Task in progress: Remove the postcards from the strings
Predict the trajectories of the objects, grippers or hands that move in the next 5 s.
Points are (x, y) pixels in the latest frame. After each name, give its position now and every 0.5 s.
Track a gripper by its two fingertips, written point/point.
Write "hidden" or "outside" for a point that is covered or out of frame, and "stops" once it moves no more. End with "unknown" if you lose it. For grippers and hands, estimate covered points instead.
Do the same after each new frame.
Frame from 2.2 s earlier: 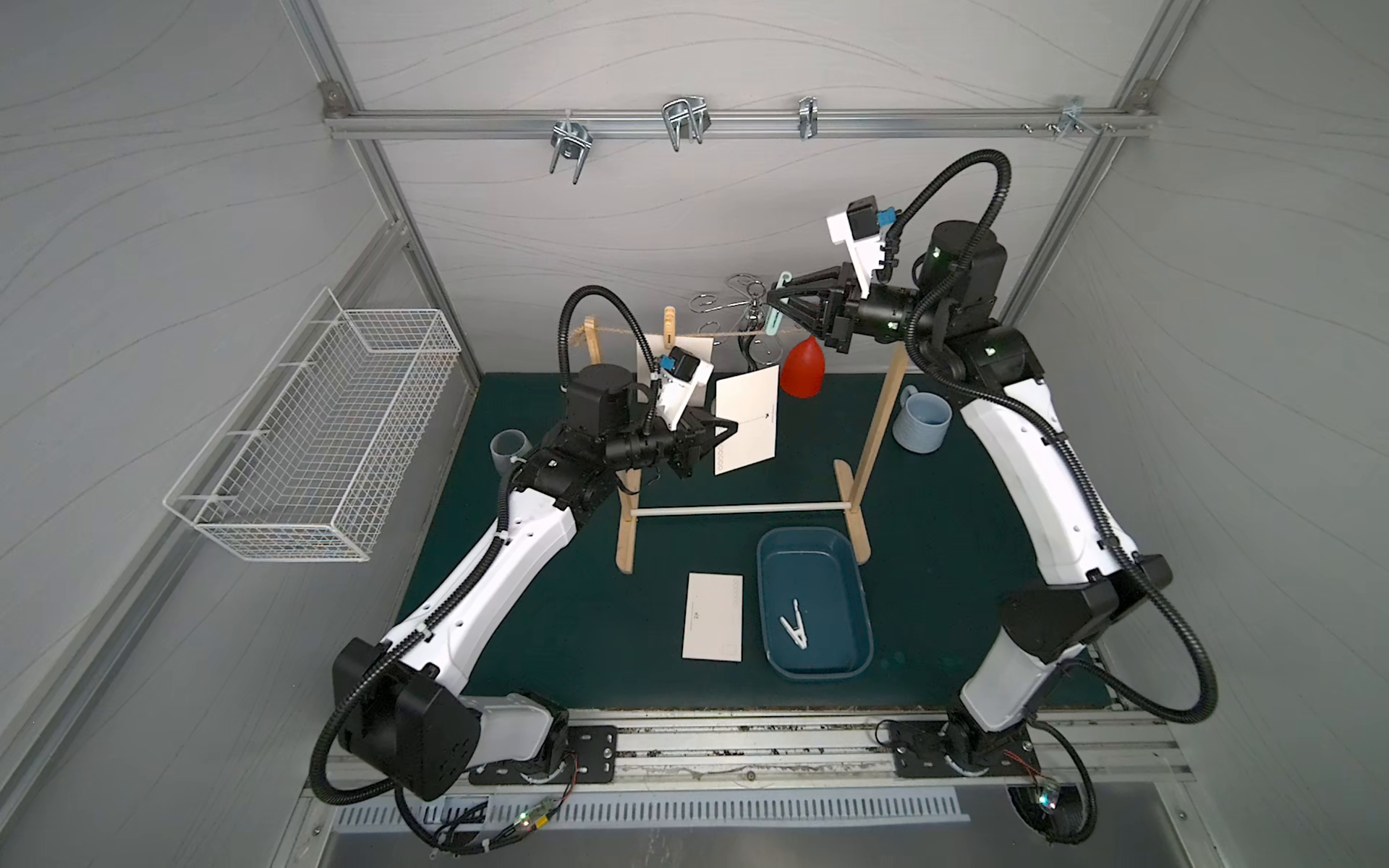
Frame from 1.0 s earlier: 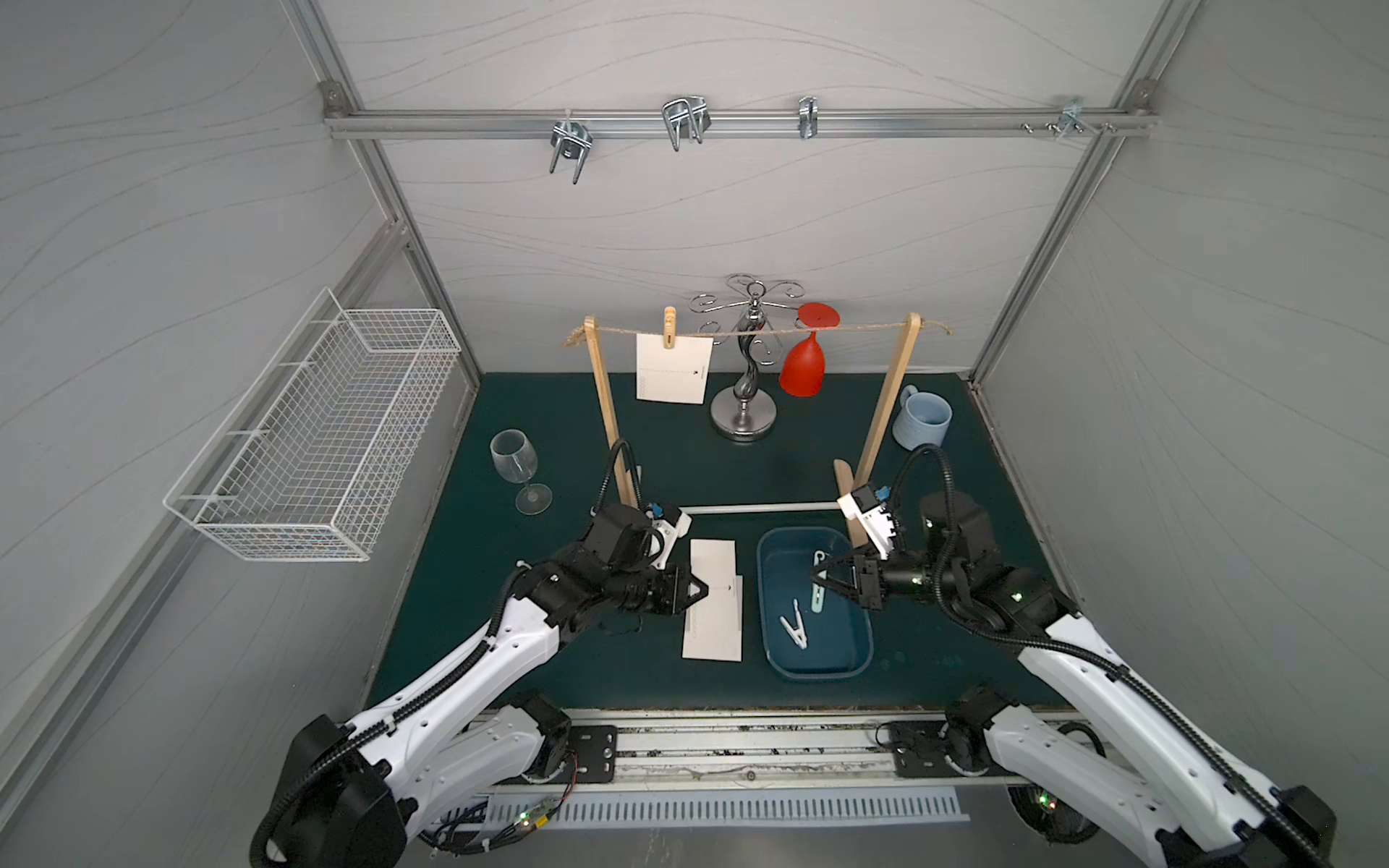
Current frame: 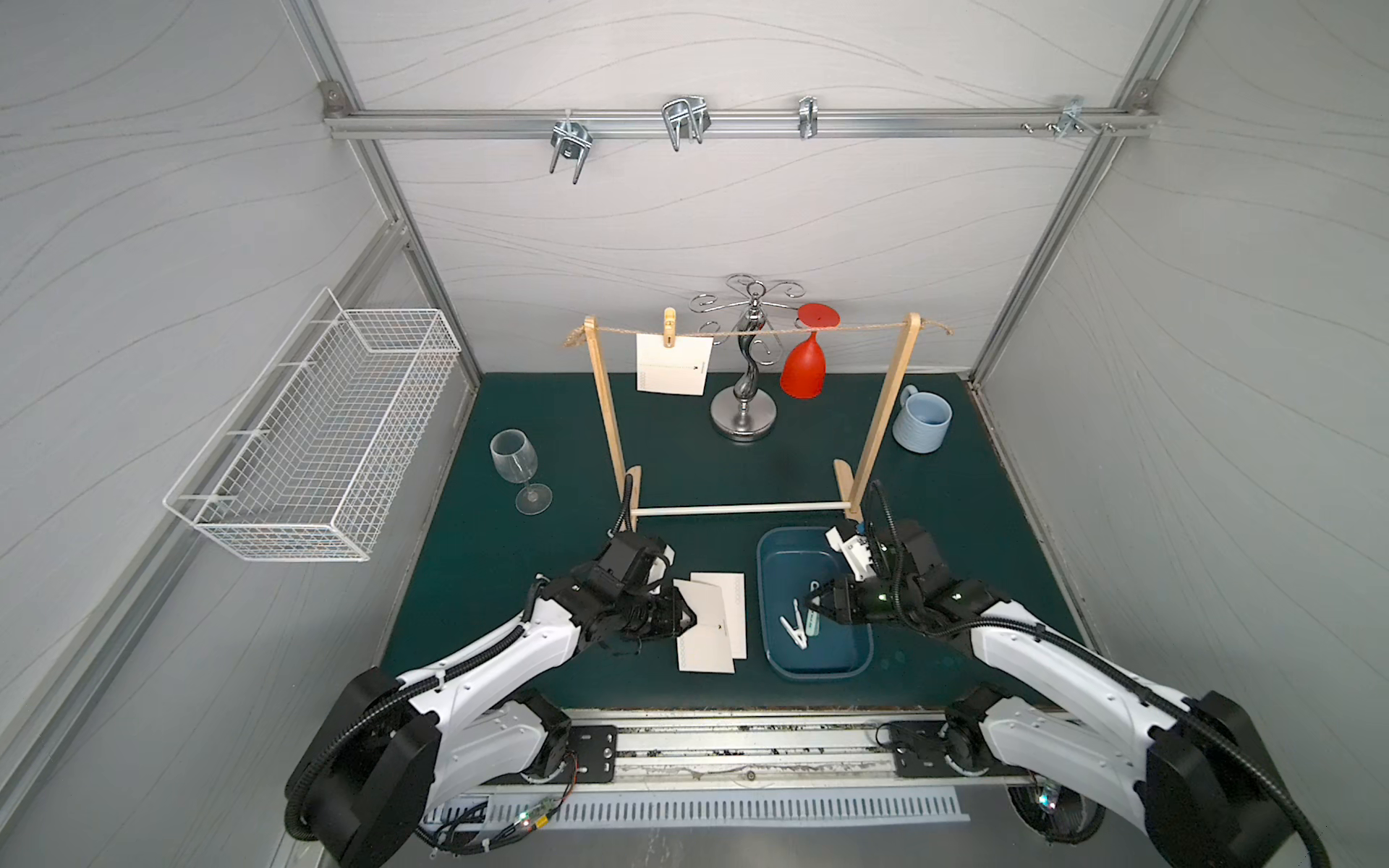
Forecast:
left gripper: (697, 616)/(697, 623) (676, 570)/(677, 588) (661, 489)/(662, 515) (657, 429)/(658, 459) (663, 396)/(660, 427) (662, 383)/(656, 413) (670, 383)/(661, 405) (672, 384)/(664, 399) (663, 376)/(655, 394) stops
right gripper: (807, 597)/(807, 605) (803, 561)/(798, 576) (805, 472)/(789, 489) (796, 421)/(778, 443) (790, 379)/(771, 406) (781, 347)/(762, 380) (774, 341)/(755, 373) (772, 340)/(753, 373) (762, 336)/(747, 369) stops

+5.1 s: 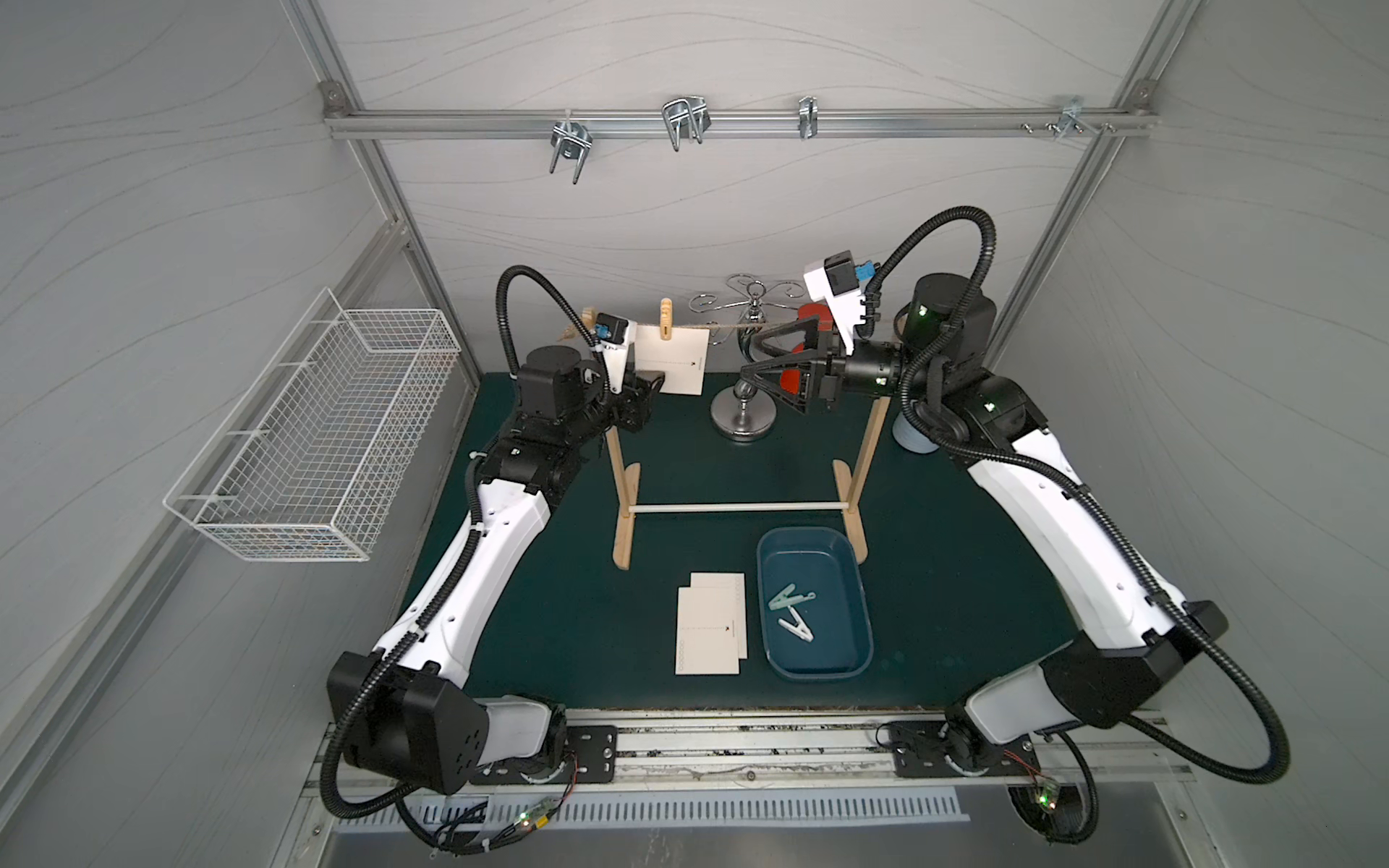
left gripper: (664, 373)/(655, 391) (673, 373)/(669, 384) (671, 378)/(669, 385) (669, 381)/(666, 387) (669, 386)/(667, 392) (670, 397)/(668, 402) (669, 402)/(666, 406) stops
right gripper: (753, 334)/(738, 371) (753, 332)/(742, 369) (725, 315)/(719, 350) (695, 299)/(691, 332) (683, 290)/(678, 328) (666, 303)/(657, 339) (658, 319)/(649, 352) (658, 322)/(649, 352) stops

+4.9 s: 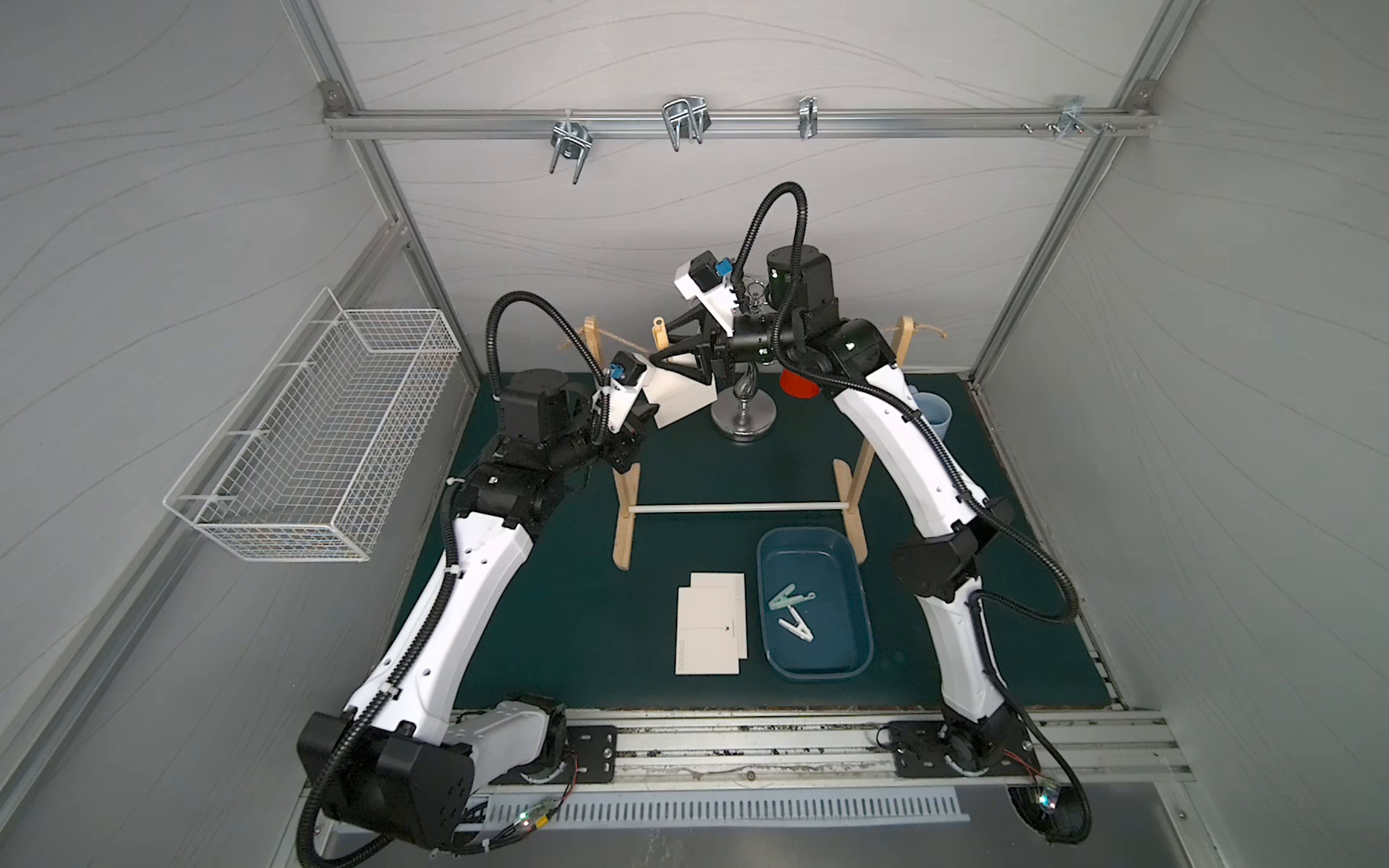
cream postcard: (675, 384) (675, 384) (675, 384) (675, 385) (676, 386) (677, 386) (675, 386) (673, 387) (672, 393) (667, 418) (670, 475)
light orange clothespin: (662, 343) (662, 347) (662, 349) (662, 349) (662, 346) (662, 343) (664, 328) (666, 311) (689, 309) (772, 374) (796, 493)
left gripper: (660, 404)/(658, 408) (658, 406)/(655, 410) (658, 404)/(655, 410) (658, 404)/(655, 411) (658, 406)/(655, 412) (658, 406)/(655, 412) (657, 408)/(655, 413) (656, 409)/(654, 415) (657, 417)/(655, 424) (654, 444)/(652, 450) (659, 499)/(657, 505)
right gripper: (662, 330)/(649, 358) (662, 332)/(649, 360) (662, 330)/(651, 356) (659, 336)/(651, 353) (658, 340)/(651, 350) (658, 339)/(651, 347) (658, 324)/(653, 333) (659, 309)/(655, 315) (682, 307)/(678, 314) (763, 370)/(759, 380) (791, 488)/(787, 497)

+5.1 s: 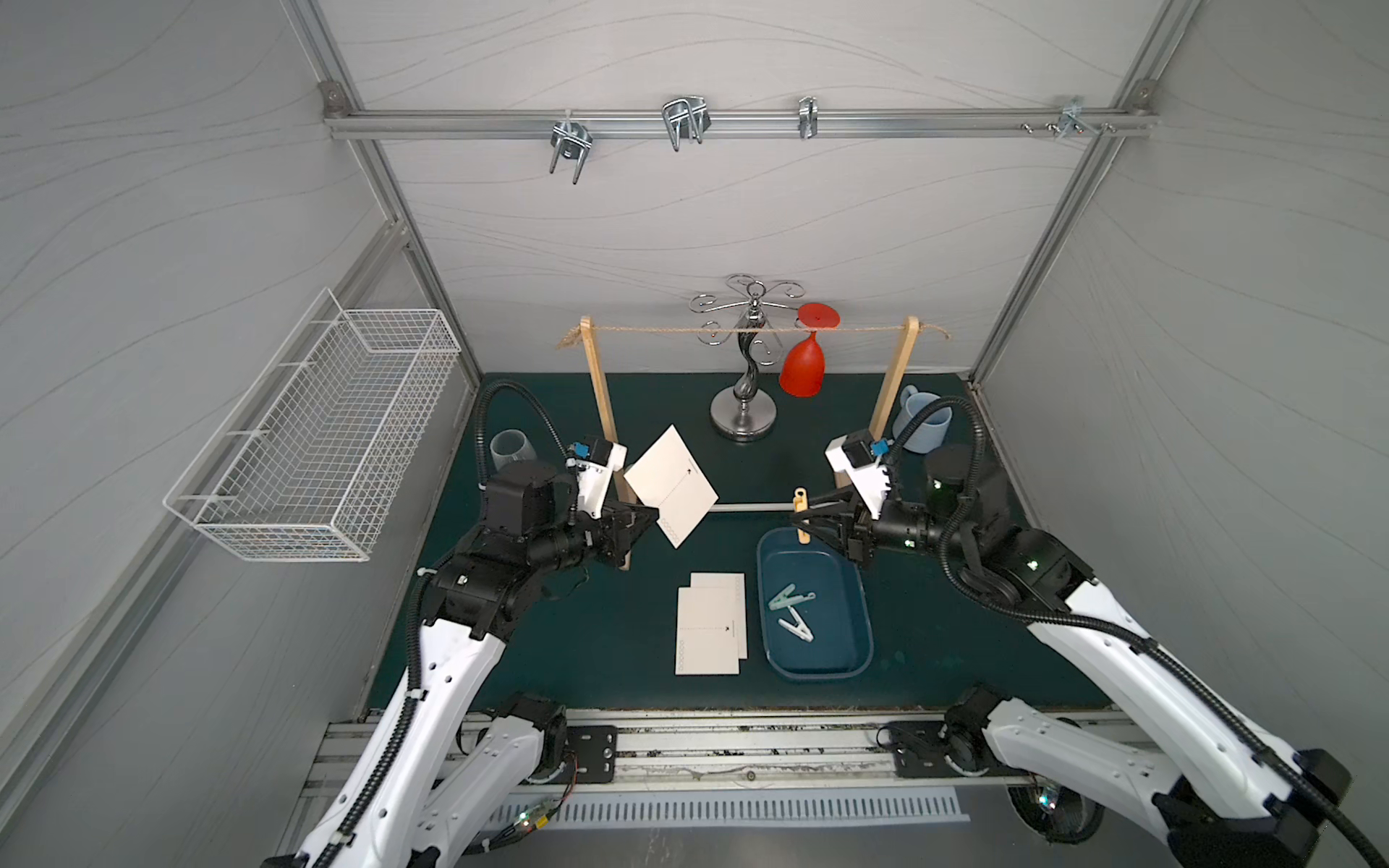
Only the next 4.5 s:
cream postcard: (671, 486) (694, 569) (703, 603) (706, 615) stops
light orange clothespin: (801, 516) (807, 582) (802, 600) (795, 609) (781, 622) stops
left gripper: (660, 510)/(658, 516) (681, 583)/(679, 589) (692, 609)/(692, 615) (693, 602)/(690, 611) (677, 556)/(675, 576) (655, 494)/(655, 523) (612, 488)/(613, 516) (598, 495)/(601, 520) stops
right gripper: (796, 512)/(792, 521) (800, 577)/(798, 586) (793, 593)/(791, 602) (793, 588)/(791, 600) (806, 556)/(801, 571) (843, 491)/(835, 508) (878, 487)/(873, 510) stops

